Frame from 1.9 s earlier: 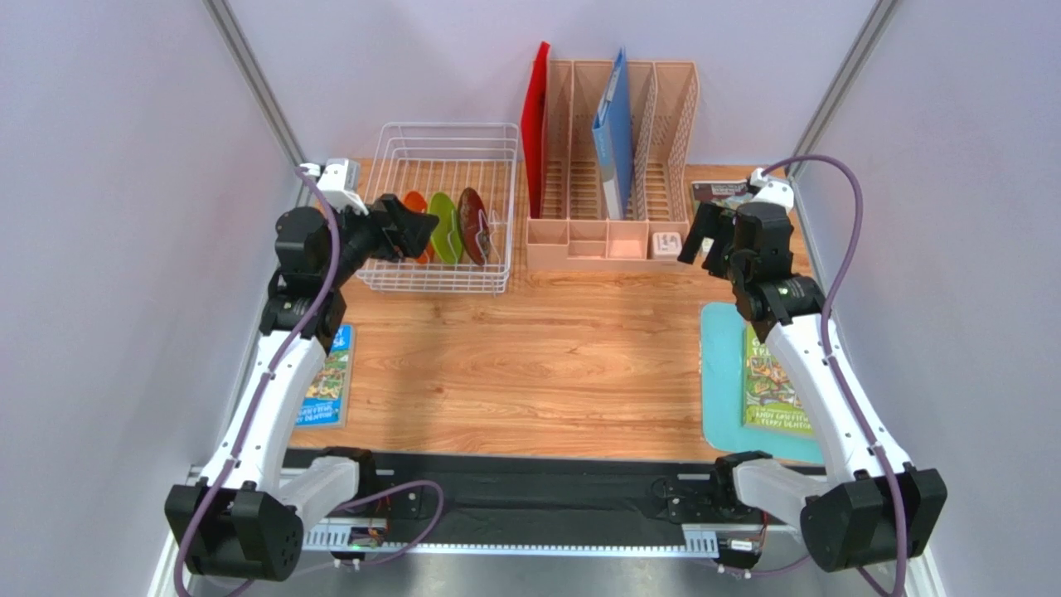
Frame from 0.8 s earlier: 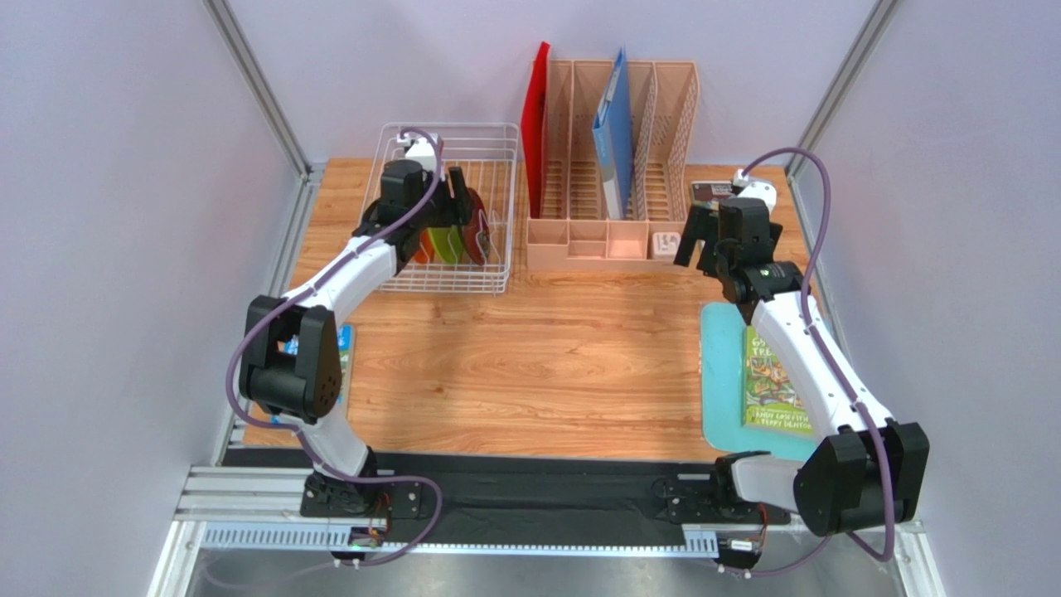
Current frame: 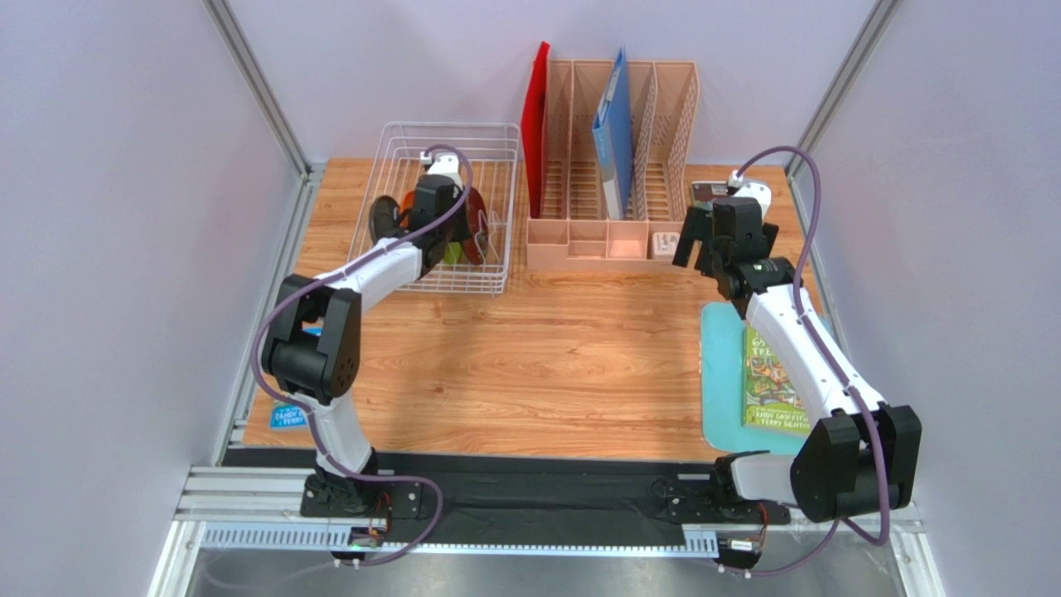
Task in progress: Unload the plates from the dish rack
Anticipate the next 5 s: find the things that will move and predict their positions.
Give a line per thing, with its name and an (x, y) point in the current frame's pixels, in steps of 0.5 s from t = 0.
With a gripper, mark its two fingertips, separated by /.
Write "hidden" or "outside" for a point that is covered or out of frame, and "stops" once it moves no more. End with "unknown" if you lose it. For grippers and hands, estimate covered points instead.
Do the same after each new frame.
dark red floral plate: (474, 226) hidden hidden (511, 240) (566, 289) (579, 293) (590, 305) (594, 338) (591, 351) stops
robot's left gripper: (460, 221)/(466, 220) (460, 222)/(460, 222) (449, 203)/(449, 203) (497, 240)/(497, 240) (552, 275)/(552, 275) (555, 281)/(555, 281) (532, 286)/(558, 288) (439, 252)/(486, 256) (414, 266)/(461, 266) (406, 241)/(450, 239) (418, 218)/(445, 217)
robot's right gripper: (689, 251)/(739, 263) (689, 251)/(739, 264) (680, 253)/(730, 264) (634, 268)/(676, 275) (605, 295)/(642, 300) (600, 291)/(601, 292) (616, 301)/(617, 302) (621, 341)/(623, 341) (616, 350)/(623, 352) (628, 354)/(649, 359) (646, 337)/(669, 342)

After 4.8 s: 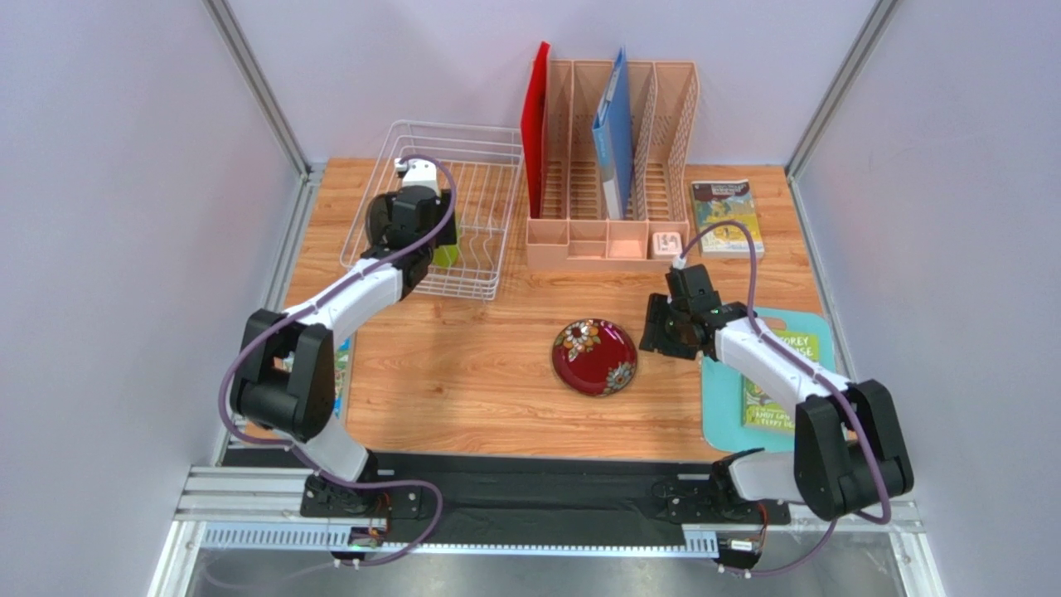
lime green plate: (443, 229) (445, 229) (442, 222) (462, 225) (510, 256) (558, 295) (571, 303) (594, 324) (596, 344) (590, 352) (587, 355)
robot's left gripper: (412, 222)/(446, 221) (427, 218)/(436, 217) (426, 213)/(426, 213) (418, 195)/(418, 195) (507, 272)/(507, 272) (538, 282)/(538, 282) (524, 286)/(555, 287) (453, 252)/(499, 255) (401, 252)/(448, 249) (394, 247)/(439, 243) (384, 238)/(427, 231)
robot's right gripper: (642, 346)/(665, 351) (650, 333)/(674, 338) (652, 333)/(678, 339) (643, 315)/(672, 320) (598, 295)/(622, 298) (581, 293)/(592, 294) (592, 301)/(593, 301) (630, 331)/(631, 331) (626, 346)/(627, 346) (617, 355)/(629, 358) (617, 355)/(638, 358)

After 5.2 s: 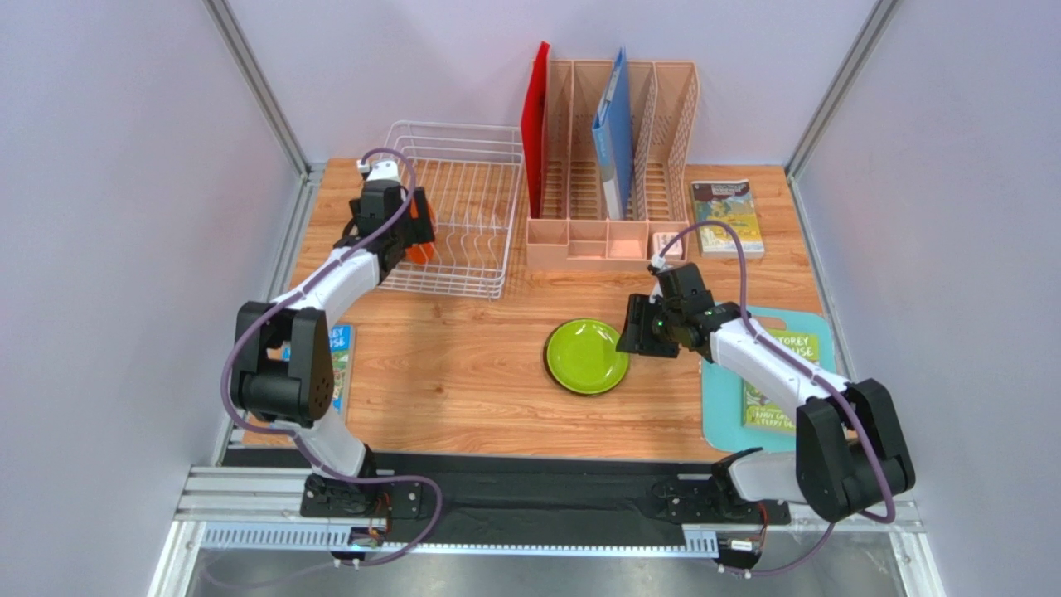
orange plate: (416, 226) (419, 228) (419, 230) (421, 208) (503, 286) (552, 322) (557, 330) (587, 336) (593, 347) (589, 351) (585, 353)
robot's left gripper: (383, 233)/(424, 225) (407, 205)/(411, 205) (405, 210)/(405, 210) (389, 179)/(389, 179) (488, 283)/(488, 283) (535, 295)/(535, 295) (531, 300)/(546, 301) (480, 277)/(523, 283) (427, 256)/(474, 258) (398, 256)/(444, 253) (386, 243)/(431, 237)
robot's right gripper: (618, 348)/(639, 350) (622, 349)/(644, 351) (625, 348)/(646, 350) (632, 343)/(655, 345) (603, 308)/(624, 310) (581, 305)/(600, 307) (584, 320)/(584, 320) (622, 329)/(623, 329) (623, 338)/(625, 339) (608, 345)/(628, 347) (627, 338)/(652, 340)

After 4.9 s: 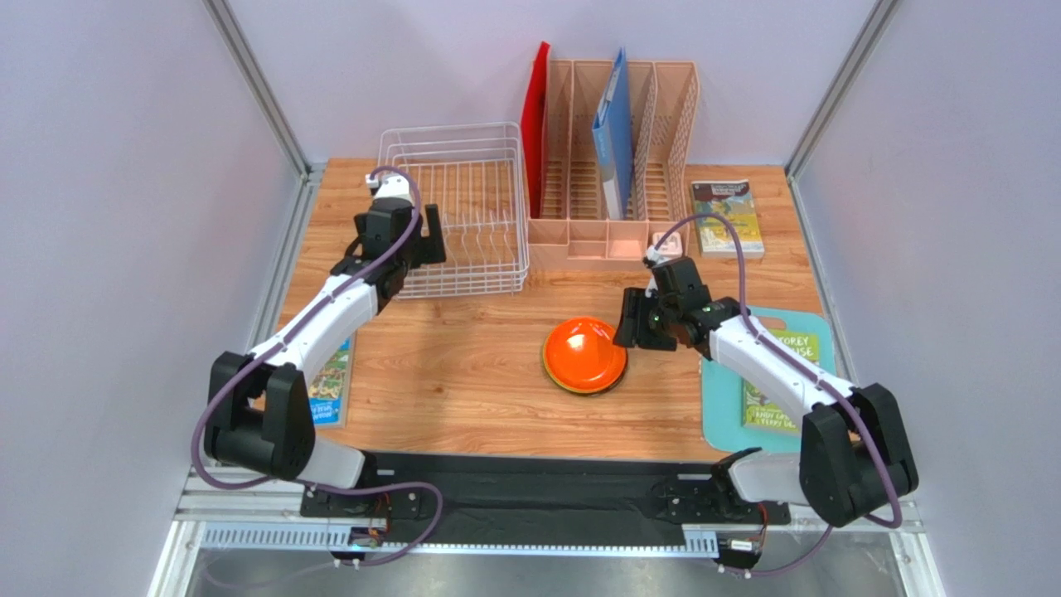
dark blue-gray plate: hidden (400, 237) (400, 237) (400, 237) (395, 232) (420, 225) (503, 277) (558, 313) (565, 318) (564, 322) (572, 326)
robot's left gripper: (389, 249)/(434, 243) (375, 225)/(416, 218) (379, 225)/(405, 220) (388, 225)/(388, 225) (382, 219)/(382, 219) (376, 203)/(376, 203) (486, 276)/(486, 276) (543, 296)/(543, 296) (544, 297)/(544, 297) (549, 296)/(560, 296) (551, 298)/(571, 298)
robot's right gripper: (616, 341)/(639, 343) (635, 331)/(660, 333) (634, 334)/(659, 336) (634, 336)/(659, 337) (633, 336)/(659, 337) (630, 331)/(655, 333) (610, 310)/(633, 312) (591, 314)/(612, 316) (591, 325)/(591, 325) (596, 331)/(596, 331) (603, 335)/(603, 335)

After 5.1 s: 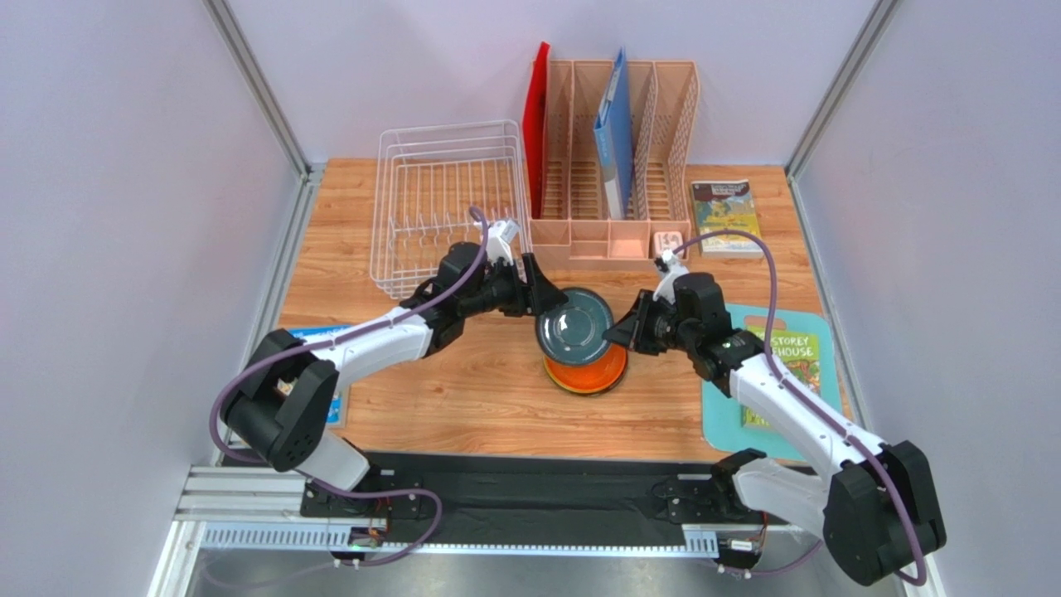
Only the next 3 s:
dark blue-gray plate: (575, 327) (580, 335) (580, 340) (585, 348) stops
robot's left gripper: (546, 297)/(568, 298) (478, 274)/(519, 280) (430, 280)/(477, 284) (421, 279)/(470, 282) (421, 284)/(469, 288) (417, 280)/(466, 285) (408, 273)/(459, 277)
robot's right gripper: (607, 335)/(607, 335) (612, 343)/(613, 343) (611, 346)/(611, 346) (615, 352)/(616, 353) (607, 346)/(630, 350) (671, 304)/(702, 310) (704, 308)/(738, 318)

